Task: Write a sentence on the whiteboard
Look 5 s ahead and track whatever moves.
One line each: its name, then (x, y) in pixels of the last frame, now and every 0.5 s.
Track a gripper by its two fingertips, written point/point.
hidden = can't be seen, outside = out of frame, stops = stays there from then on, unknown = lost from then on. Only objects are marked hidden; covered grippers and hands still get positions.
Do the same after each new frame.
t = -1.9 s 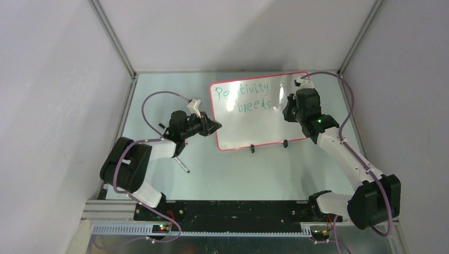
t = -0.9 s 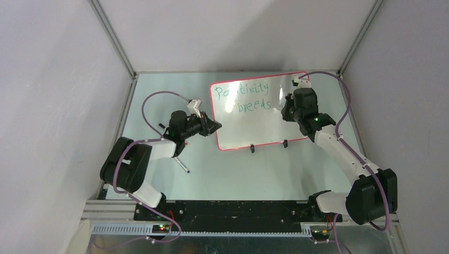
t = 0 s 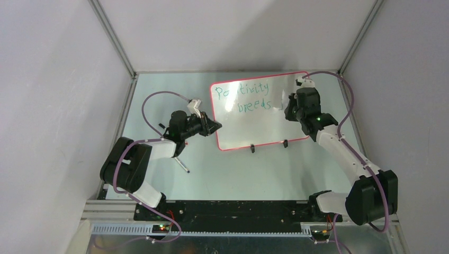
green marker with white barrel: (288, 112) (296, 106) (295, 107) (294, 107) (293, 106) (293, 105) (292, 107) (293, 109) (294, 107) stops
robot's right gripper: (287, 111)/(288, 111) (295, 105)/(296, 105) (293, 106)/(294, 106) (293, 106)/(294, 106) (292, 104)/(294, 104) (291, 104)/(292, 104) (290, 107)/(291, 107) (292, 108)/(293, 108) (293, 106)/(294, 106) (294, 103)/(295, 103) (297, 102)/(298, 103)

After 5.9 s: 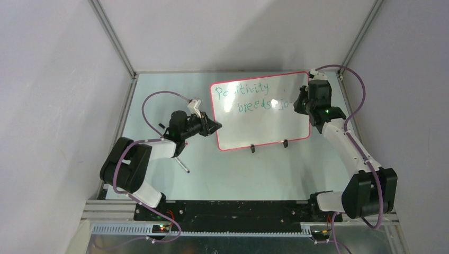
green marker with white barrel: (298, 105) (300, 105) (301, 105) (302, 103) (302, 104) (301, 109) (299, 111) (296, 111) (290, 109) (282, 113) (274, 116)
robot's left gripper: (219, 124)/(221, 125) (219, 124)/(221, 125) (219, 124)/(221, 125) (219, 125)/(221, 125) (219, 125)/(221, 125) (220, 125)/(221, 125) (220, 125)/(221, 125) (219, 124)/(222, 125) (207, 124)/(218, 127) (165, 138)/(179, 127) (163, 148)/(168, 139)
robot's right gripper: (297, 104)/(298, 104) (298, 106)/(299, 106) (299, 104)/(301, 105) (299, 101)/(301, 101) (299, 103)/(300, 104) (299, 109)/(300, 110) (297, 110)/(298, 111) (295, 110)/(296, 110) (286, 109)/(288, 109) (270, 116)/(271, 116) (265, 119)/(266, 119)

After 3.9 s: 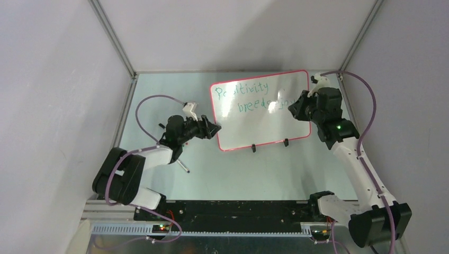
green marker with white barrel: (290, 109) (283, 112) (275, 116) (267, 119) (267, 119) (263, 122) (239, 143) (221, 152) (214, 152) (211, 149) (208, 146)
green marker cap: hidden hidden hidden (180, 145) (180, 144) (182, 144) (186, 143) (191, 140) (193, 138) stops
robot's left gripper: (210, 124)/(220, 126) (169, 133)/(184, 123) (162, 148)/(168, 138) (171, 149)/(174, 141) (174, 150)/(177, 143) (177, 143)/(177, 143) (178, 144)/(178, 144) (188, 138)/(188, 138) stops
robot's right gripper: (290, 107)/(292, 108) (273, 114)/(274, 114) (265, 119)/(266, 119) (266, 119)/(267, 118) (266, 119)/(267, 118) (266, 119)/(267, 119) (240, 140)/(241, 139) (218, 150)/(219, 149) (214, 152)/(214, 151) (210, 147)/(211, 146) (208, 146)/(209, 145)

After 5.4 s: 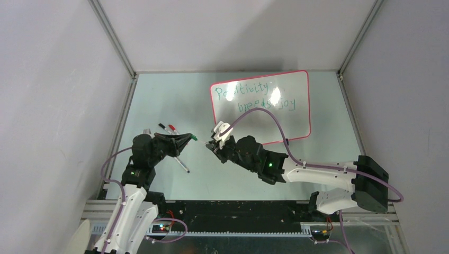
green marker with white barrel: (206, 145) (205, 144) (204, 143) (198, 141) (197, 136) (196, 132) (198, 134) (198, 138) (196, 144) (187, 147) (188, 153)
green marker cap: (194, 137) (193, 137) (192, 136) (188, 131) (188, 129) (188, 127) hidden hidden hidden (180, 145) (179, 148)
robot's left gripper: (190, 135)/(190, 135) (190, 135)/(190, 135) (190, 135)/(190, 135) (186, 129)/(186, 129) (187, 126)/(187, 126) (187, 129)/(187, 129) (195, 150)/(194, 132) (151, 148)/(159, 130) (134, 157)/(143, 138) (127, 155)/(141, 137) (128, 149)/(144, 133)
robot's right gripper: (207, 144)/(208, 143) (207, 144)/(207, 142) (202, 141)/(203, 140) (194, 136)/(195, 135) (194, 132)/(195, 131) (194, 132)/(195, 131) (212, 130)/(213, 129) (210, 156)/(210, 155) (208, 153)/(209, 152) (184, 144)/(185, 143) (177, 148)/(189, 137)

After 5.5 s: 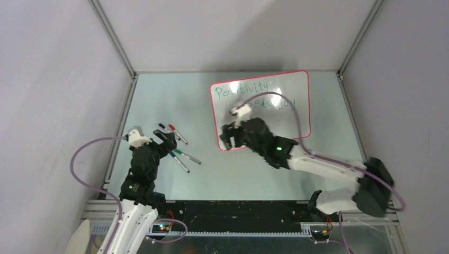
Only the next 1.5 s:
robot's left gripper: (156, 142)/(172, 133) (149, 137)/(169, 132) (144, 133)/(163, 128) (141, 128)/(161, 122)
robot's right gripper: (220, 135)/(234, 127) (290, 133)/(306, 133) (299, 132)/(314, 133) (296, 123)/(315, 125)

